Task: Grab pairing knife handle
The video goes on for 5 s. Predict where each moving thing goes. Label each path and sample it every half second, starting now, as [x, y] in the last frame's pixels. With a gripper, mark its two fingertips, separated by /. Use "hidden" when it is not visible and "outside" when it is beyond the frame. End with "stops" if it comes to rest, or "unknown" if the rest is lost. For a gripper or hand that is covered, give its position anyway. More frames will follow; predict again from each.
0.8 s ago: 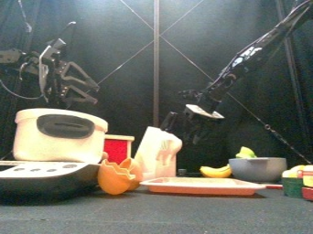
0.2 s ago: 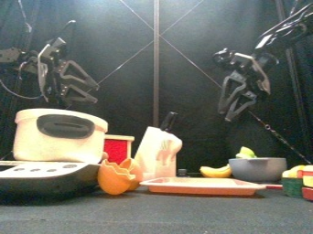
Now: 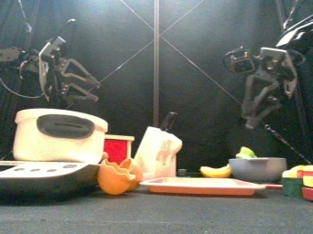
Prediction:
right gripper: [244, 119]/[249, 128] [299, 166]/[309, 167] [304, 178]/[311, 180] [303, 180]/[311, 182] [303, 182]/[311, 185] [303, 182]/[311, 185] [302, 183]/[310, 185] [302, 183]/[309, 185] stops

